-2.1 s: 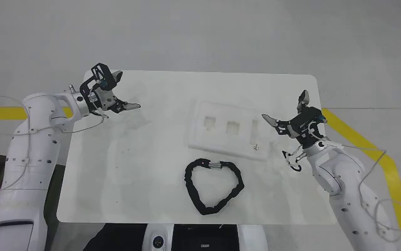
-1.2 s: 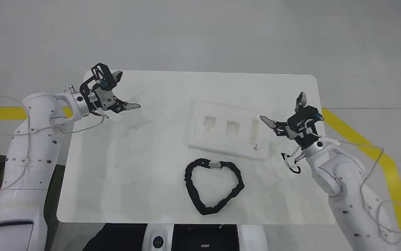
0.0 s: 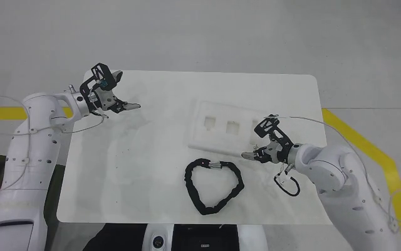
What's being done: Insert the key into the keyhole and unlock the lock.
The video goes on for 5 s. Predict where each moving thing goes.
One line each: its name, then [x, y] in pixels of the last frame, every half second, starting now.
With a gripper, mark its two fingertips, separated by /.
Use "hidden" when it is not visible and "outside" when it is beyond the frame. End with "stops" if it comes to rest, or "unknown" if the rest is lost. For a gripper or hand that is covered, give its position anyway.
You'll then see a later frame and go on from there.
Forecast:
small metal key: [256, 147] [256, 147] [256, 147] [256, 147] [256, 147] [256, 147] [257, 147] [258, 147] [260, 146] [263, 146] [266, 146]
robot's left gripper: [121, 73]/[140, 108] [121, 73]/[140, 108] [121, 73]/[140, 108] [121, 73]/[140, 108] [121, 73]/[140, 108] [121, 73]/[140, 108] [121, 73]/[140, 108] [121, 73]/[140, 108] [121, 73]/[140, 108] [121, 73]/[140, 108] [140, 86]/[153, 123]
robot's right gripper: [241, 157]/[266, 134] [241, 157]/[266, 134] [238, 159]/[267, 143] [236, 155]/[264, 145] [243, 152]/[258, 149] [249, 149]/[256, 147] [256, 146]/[257, 146] [263, 142]/[264, 141] [258, 146]/[258, 146] [267, 146]/[267, 146] [267, 146]/[267, 146]

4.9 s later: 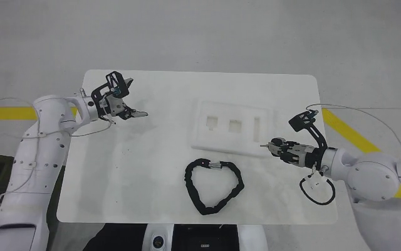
robot's left gripper: [132, 80]/[147, 116] [171, 116]/[173, 156] [192, 138]/[185, 180] [205, 142]/[194, 183] [206, 142]/[195, 183] [213, 151]/[200, 191] [217, 154]/[203, 192] [217, 153]/[204, 187] [216, 156]/[208, 180] [214, 156]/[210, 173] [215, 159]/[212, 171]

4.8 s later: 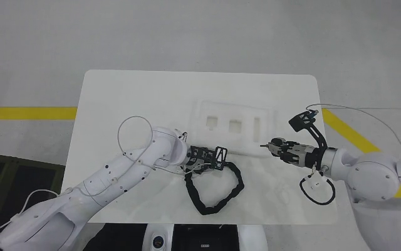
small metal key: [266, 146] [266, 146] [264, 146] [243, 154] [227, 155] [219, 153] [218, 150] stops
black chain lock: [214, 185] [214, 185] [212, 180] [210, 174] stops
robot's left gripper: [215, 158]/[212, 171] [214, 163]/[214, 165] [216, 157]/[216, 158] [212, 151]/[212, 152] [210, 150]/[210, 151] stops
robot's right gripper: [267, 146]/[267, 146] [267, 146]/[267, 146] [266, 147]/[266, 147] [245, 154]/[245, 153] [227, 158]/[227, 158] [222, 153]/[222, 153] [219, 151]/[220, 151] stops

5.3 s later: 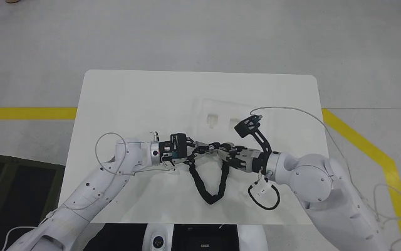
robot's right gripper: [217, 152]/[217, 152] [214, 155]/[214, 155] [215, 152]/[215, 152] [212, 154]/[213, 154] [206, 157]/[222, 147] [225, 150]/[232, 144] [229, 153]/[229, 153] [227, 152]/[227, 152] [225, 154]/[225, 154] [221, 154]/[221, 154] [224, 152]/[224, 152]

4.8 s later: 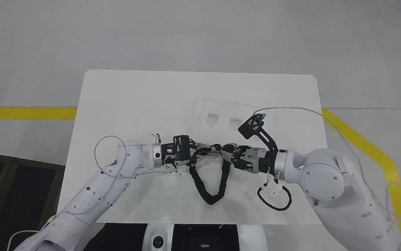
small metal key: [220, 152] [222, 152] [221, 152] [221, 152] [221, 152] [218, 151] [215, 150] [216, 151] [212, 146] [215, 150] [216, 152]
robot's left gripper: [212, 150]/[212, 152] [211, 150]/[211, 151] [211, 150]/[212, 151] [211, 149]/[211, 151] [211, 149]/[211, 151] [211, 149]/[211, 151] [208, 149]/[208, 150] [209, 152]/[209, 153] [204, 149]/[204, 150] [207, 154]/[207, 155] [209, 155]/[209, 157]
robot's right gripper: [220, 154]/[220, 153] [228, 151]/[229, 151] [226, 153]/[226, 153] [226, 152]/[226, 152] [225, 154]/[225, 154] [220, 154]/[220, 154] [227, 149]/[227, 148] [223, 166]/[234, 136] [225, 171]/[239, 128] [227, 179]/[229, 131] [221, 175]/[222, 133]

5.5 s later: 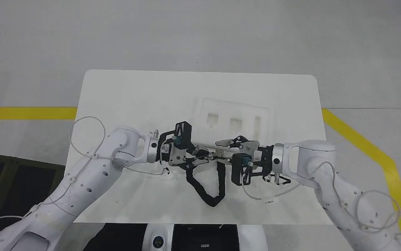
small metal key: [217, 154] [216, 155] [215, 156] [213, 154] [212, 153] [211, 153] [210, 150] [211, 151] [211, 152] stops
robot's right gripper: [215, 160]/[216, 142] [214, 158]/[214, 151] [212, 162]/[212, 155] [209, 159]/[210, 151] [210, 157]/[212, 150] [206, 157]/[208, 151] [201, 170]/[212, 135] [214, 174]/[221, 127] [212, 158]/[214, 138] [211, 153]/[211, 149] [210, 157]/[210, 155]

